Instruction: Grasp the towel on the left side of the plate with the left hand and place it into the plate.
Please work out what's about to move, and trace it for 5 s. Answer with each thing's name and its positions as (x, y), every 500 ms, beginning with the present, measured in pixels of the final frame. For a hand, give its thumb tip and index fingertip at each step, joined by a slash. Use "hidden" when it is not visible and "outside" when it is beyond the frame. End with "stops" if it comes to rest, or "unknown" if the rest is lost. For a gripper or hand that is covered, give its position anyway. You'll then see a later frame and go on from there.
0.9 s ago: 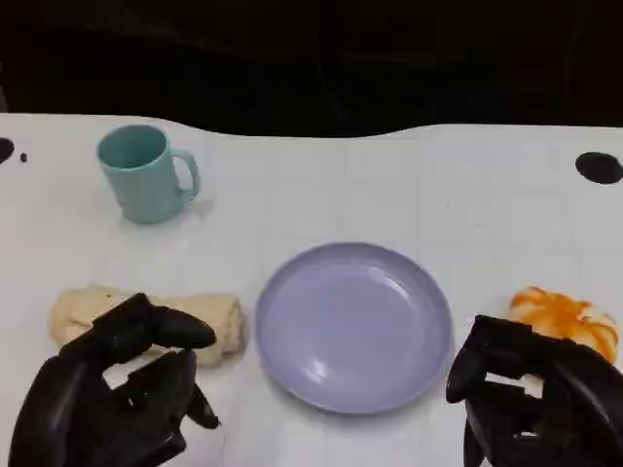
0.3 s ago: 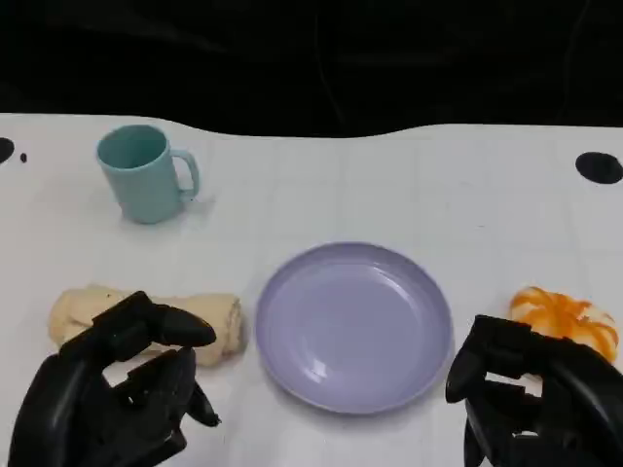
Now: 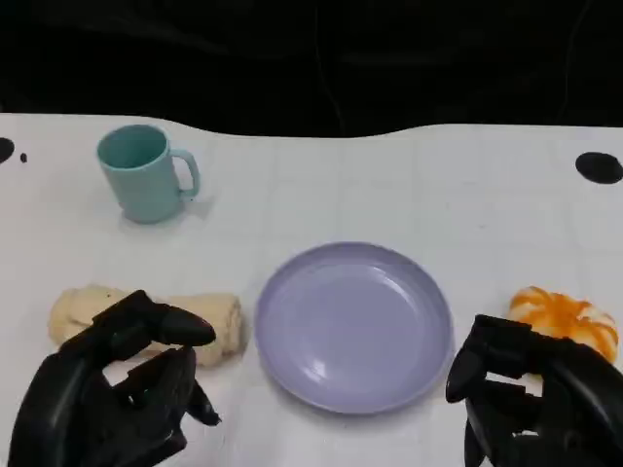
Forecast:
rolled beige towel: (147, 326) (147, 326) (147, 326) (147, 326) (147, 326) (145, 325) (140, 325) (153, 304) (212, 269) (307, 273) (337, 307)
left robot hand: (189, 349)/(212, 336) (186, 345)/(210, 318) (199, 366)/(181, 262) (188, 365)/(196, 253) (173, 364)/(195, 258) (159, 359)/(179, 281) (154, 357)/(175, 297) (168, 336)/(188, 274) (231, 302)/(248, 236) (325, 309)/(347, 243) (354, 333)/(383, 257)
right robot hand: (469, 388)/(453, 397) (466, 390)/(450, 399) (460, 392)/(443, 402) (463, 394)/(446, 404) (466, 395)/(448, 406) (467, 397)/(449, 408) (468, 399)/(450, 409) (468, 398)/(450, 408) (468, 399)/(450, 409) (470, 403)/(452, 414) (470, 404)/(452, 415)

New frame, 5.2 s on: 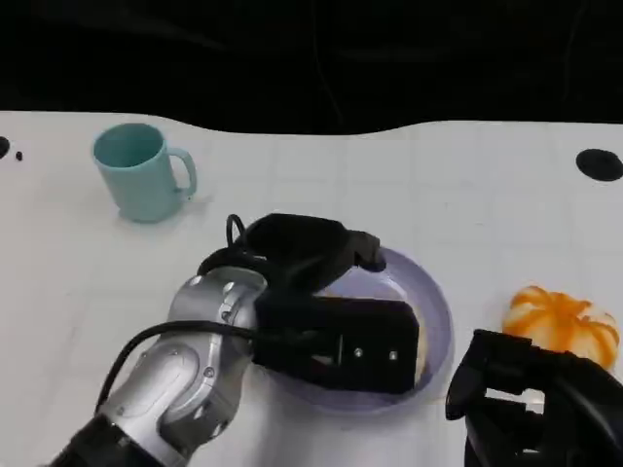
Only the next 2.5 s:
left robot hand: (348, 346)/(381, 265) (336, 337)/(380, 215) (302, 326)/(346, 245) (273, 335)/(306, 290) (240, 353)/(264, 327) (208, 371)/(223, 364)
right robot hand: (469, 404)/(452, 414) (469, 403)/(452, 413) (468, 401)/(451, 412) (470, 399)/(452, 410) (474, 398)/(457, 408) (479, 396)/(461, 406)

